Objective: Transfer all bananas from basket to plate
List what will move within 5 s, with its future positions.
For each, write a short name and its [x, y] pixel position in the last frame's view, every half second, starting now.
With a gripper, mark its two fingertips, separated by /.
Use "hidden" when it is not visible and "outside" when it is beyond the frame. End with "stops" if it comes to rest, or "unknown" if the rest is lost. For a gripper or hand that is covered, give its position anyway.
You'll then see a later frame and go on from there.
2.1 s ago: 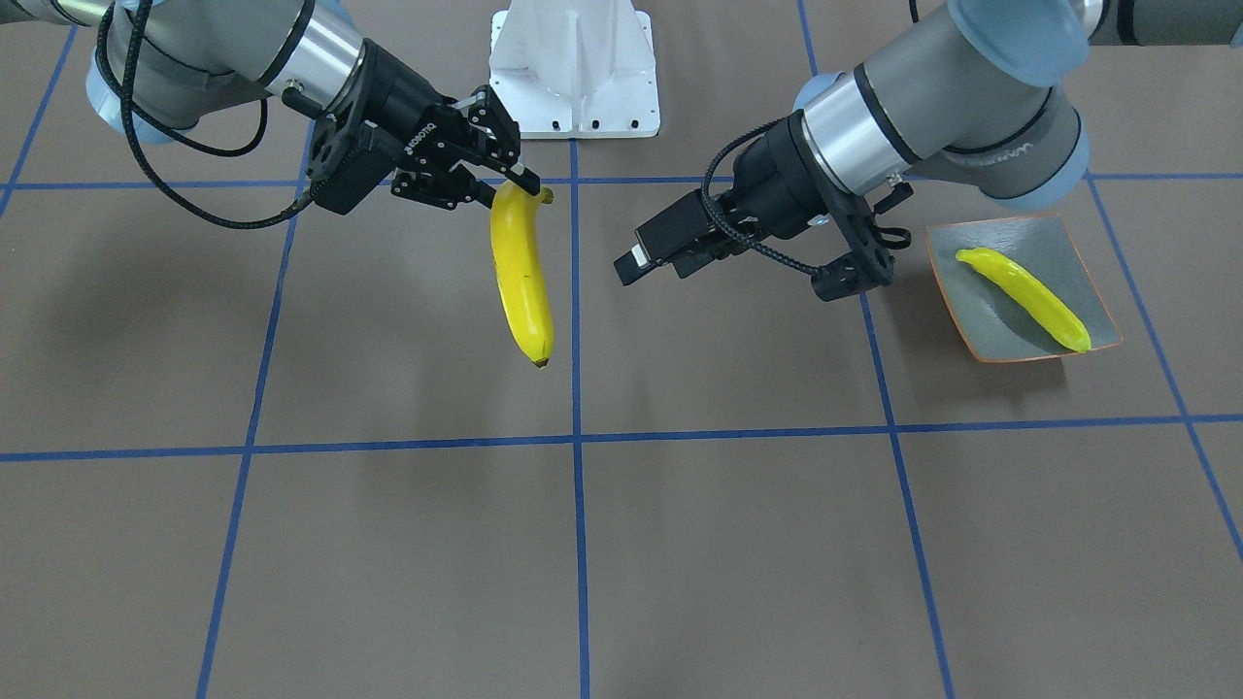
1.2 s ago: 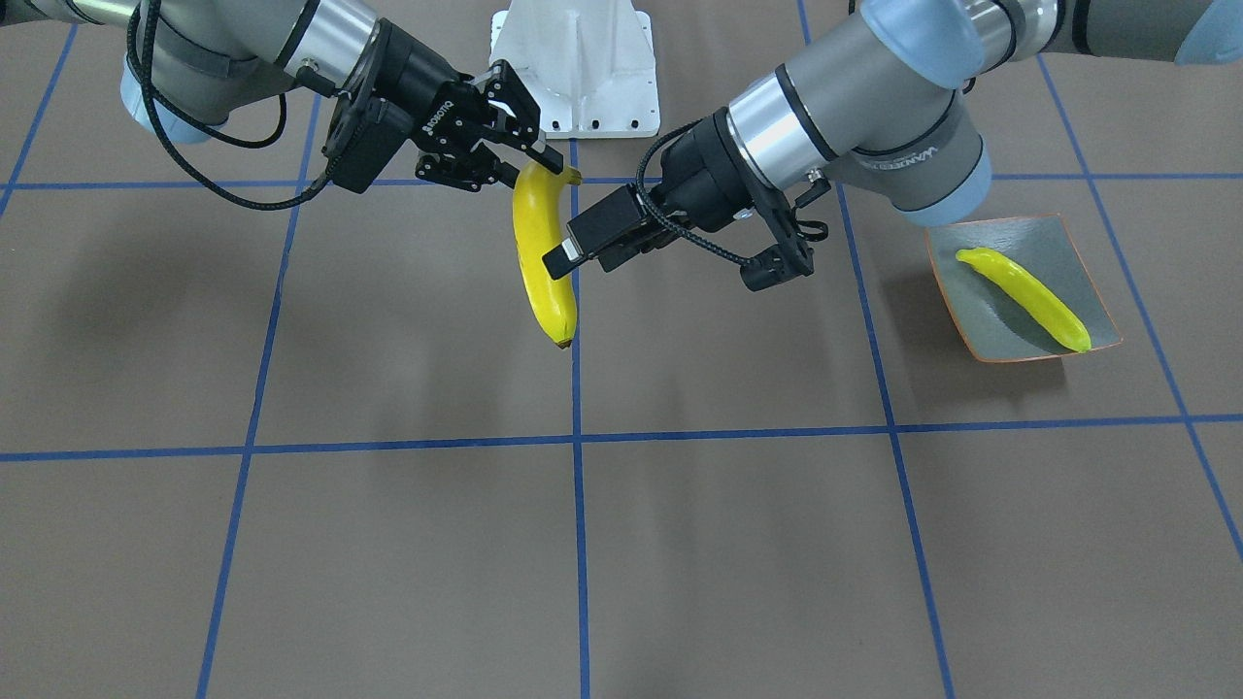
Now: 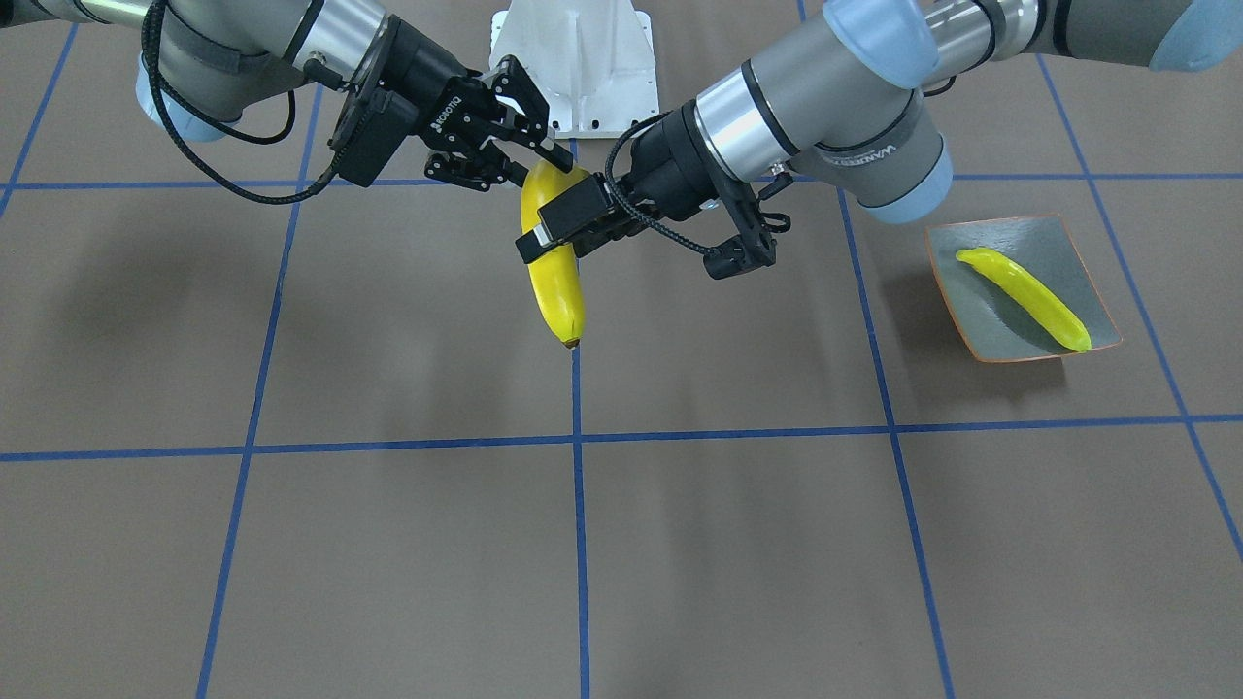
yellow banana with stem: [554, 254] [549, 247] [545, 240] [559, 239] [637, 255] [793, 270] [964, 284] [1045, 288] [1069, 286] [1070, 274] [1070, 261]
robot's left gripper: [574, 250]/[525, 252] [561, 250]/[524, 252] [552, 251]/[526, 252] [553, 251]/[530, 253] [667, 277]/[649, 279] [884, 316]/[874, 324] [1011, 309]/[1000, 318] [1067, 303]/[1052, 316] [1083, 301]/[1066, 317] [1081, 286]/[1064, 303] [1088, 269]/[1071, 287]
robot's right gripper: [569, 167]/[546, 190] [576, 160]/[553, 184] [577, 157]/[553, 182] [571, 125]/[521, 186] [498, 153]/[453, 209] [398, 212]/[353, 253] [327, 263]/[281, 289] [306, 279]/[260, 301] stops

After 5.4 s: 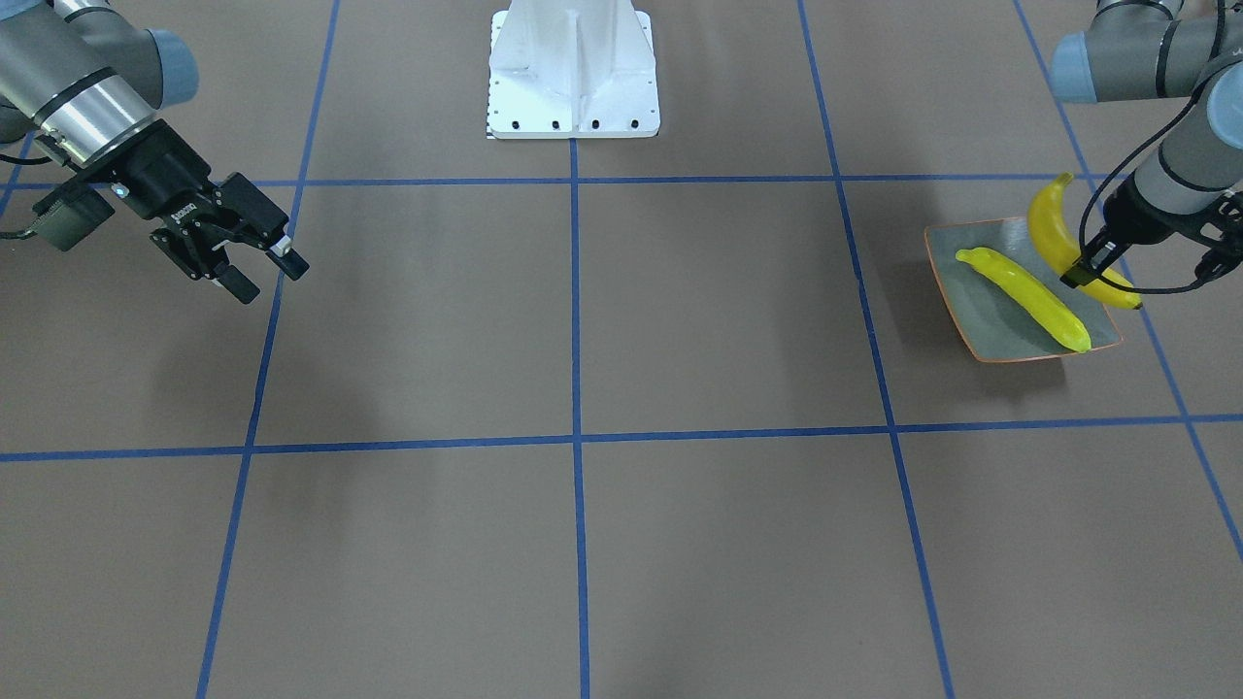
yellow banana with stem: [1070, 250] [1058, 261] [1045, 272] stops
robot's left gripper: [1085, 265]/[1068, 283] [1090, 254]/[1064, 281] [1092, 244]/[1052, 284] [1055, 243]/[1012, 277] [1035, 254]/[990, 284] [1024, 260]/[977, 287] [1011, 268]/[964, 296] [1009, 275]/[963, 304] [1009, 283]/[963, 313] stops
robot's right gripper: [303, 278]/[257, 300] [302, 277]/[257, 299] [299, 279]/[254, 300] [259, 290]/[214, 307] [136, 303]/[83, 316] outside outside outside outside outside outside

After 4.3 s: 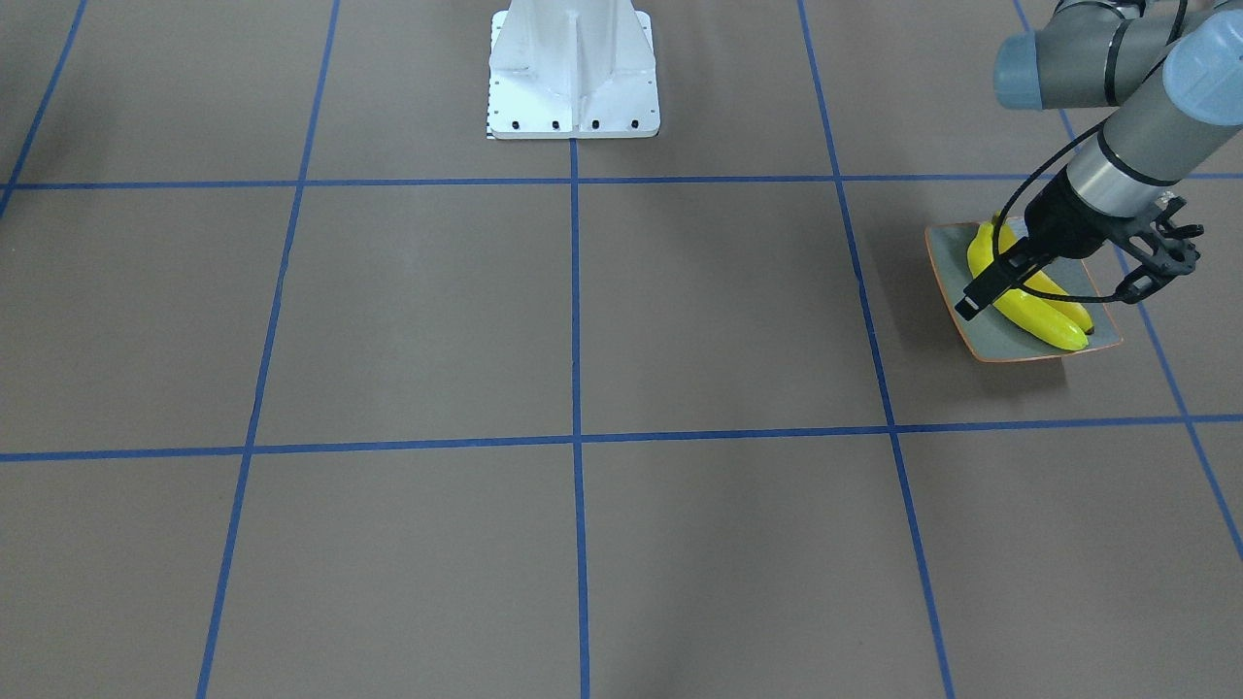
robot's left gripper: [1009, 283]/[963, 313] [1007, 283]/[961, 313] [996, 282]/[952, 313] [989, 282]/[947, 313] [987, 281]/[944, 313] [984, 281]/[942, 313] [976, 282]/[936, 314] [970, 283]/[929, 314] [964, 287]/[922, 316] [937, 305]/[897, 332] [872, 322]/[834, 350]

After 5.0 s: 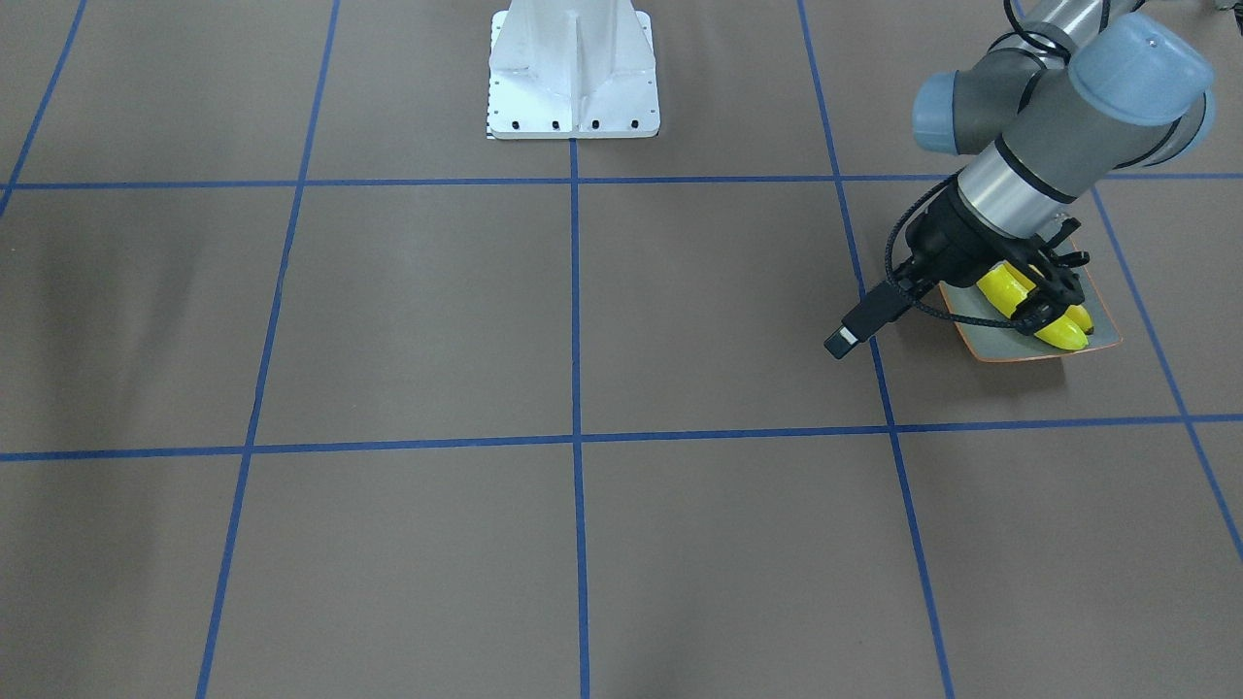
curved yellow banana: hidden [89, 342] [230, 323] [388, 302] [487, 281] [525, 266] [542, 256] [555, 253] [568, 250] [581, 249] [594, 246]
robot's left gripper: [872, 322]/[834, 350] [837, 316]/[804, 347] [810, 307]/[779, 339] [791, 298]/[760, 331] [764, 289]/[735, 321] [719, 274]/[684, 303] [680, 254]/[639, 277] [658, 243]/[611, 258] [658, 243]/[610, 256] [655, 242]/[605, 254] [651, 241]/[599, 249]
robot's right gripper: outside [125, 280]/[97, 301] [293, 272]/[261, 293] [430, 250]/[397, 269] [505, 223]/[475, 242] [550, 201]/[523, 221] [562, 194]/[535, 216] [570, 189]/[543, 214] [576, 191]/[549, 216] [589, 195]/[561, 220] [608, 181]/[580, 208]

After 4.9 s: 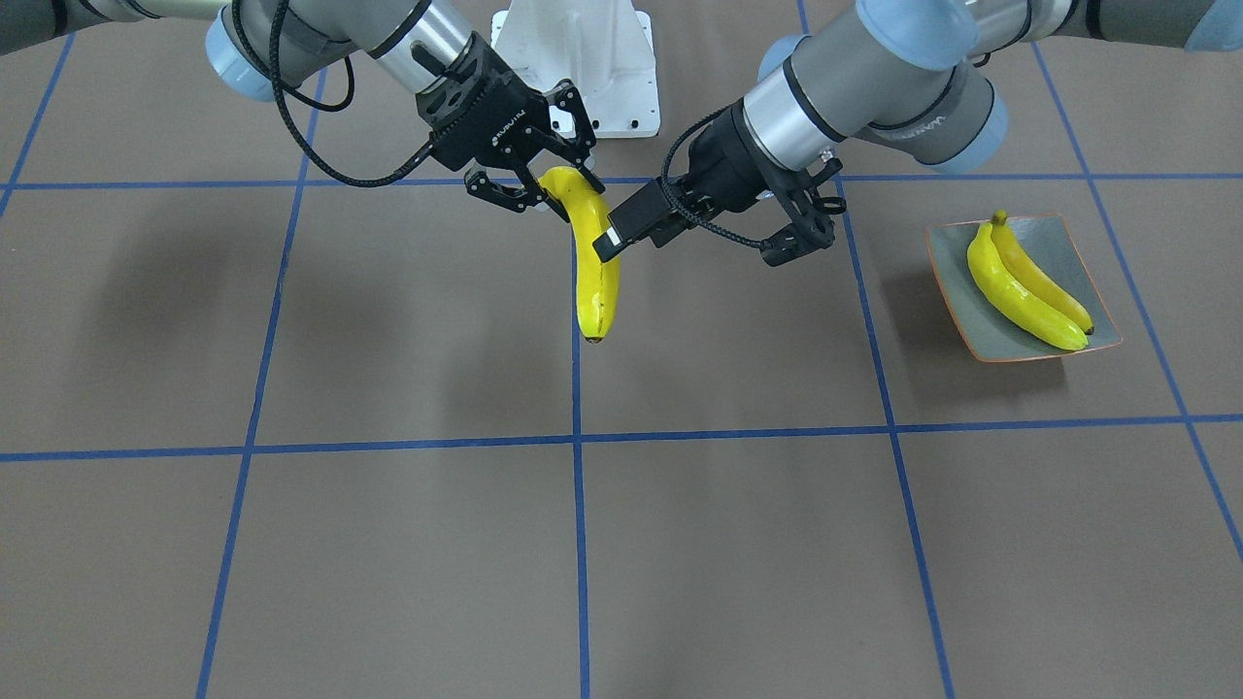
curved yellow banana: [590, 249] [602, 240] [613, 231] [618, 217] [617, 212] [683, 223] [804, 242] [926, 262] [998, 283] [1013, 297] [1014, 297]
robot's left gripper: [651, 241]/[600, 250] [647, 236]/[594, 243] [642, 231]/[589, 234] [640, 229]/[589, 232] [621, 231]/[595, 232] [656, 227]/[632, 227] [822, 244]/[803, 244] [960, 275]/[945, 278] [1005, 308]/[990, 313] [1015, 314]/[1000, 320] [1020, 310]/[1007, 316]
robot's right gripper: [605, 184]/[577, 211] [614, 174]/[587, 201] [620, 156]/[593, 185] [620, 150]/[594, 180] [620, 140]/[582, 186] [599, 125]/[544, 193] [551, 162]/[493, 222] [534, 183]/[473, 237] stops

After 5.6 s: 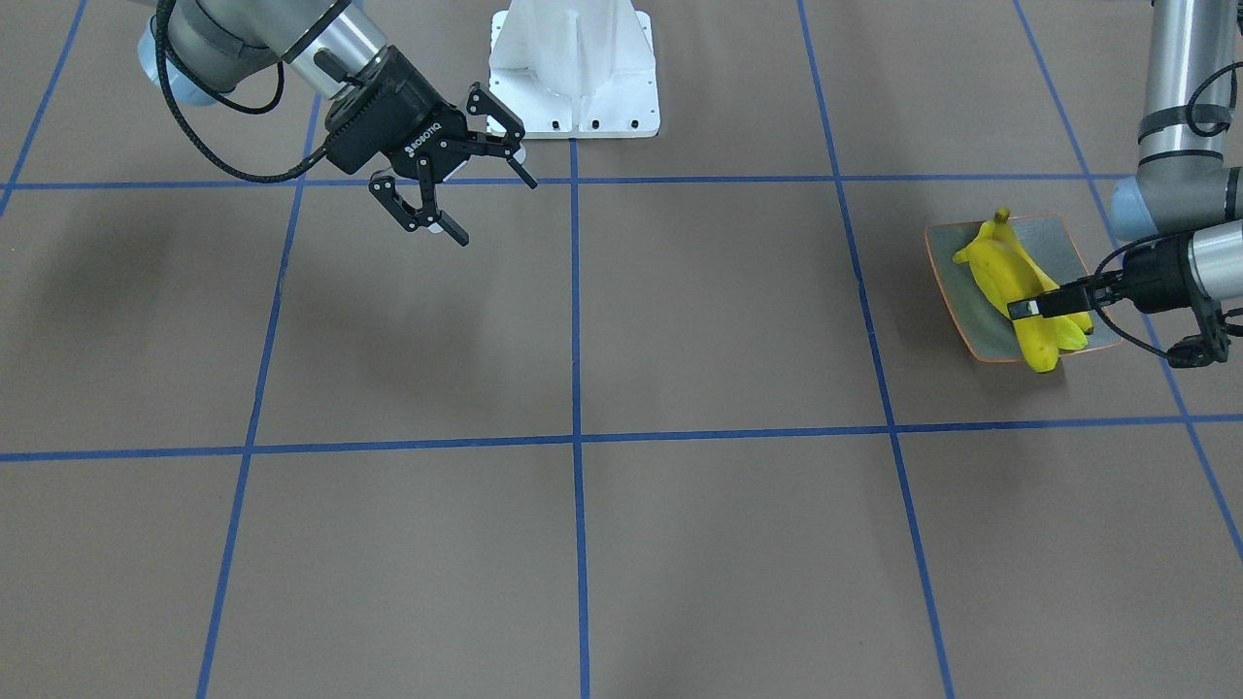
robot's left gripper: [1023, 305]/[1008, 311] [1043, 294]/[1015, 302] [1117, 278]/[1099, 278] [1193, 280]/[1180, 272] outside outside outside outside/[1241, 341] stops
robot's right gripper: [532, 188]/[470, 240] [532, 187]/[469, 239] [474, 221]/[408, 264] [293, 292]/[224, 312] [212, 310]/[141, 323] [116, 333]/[35, 345] outside outside outside outside outside

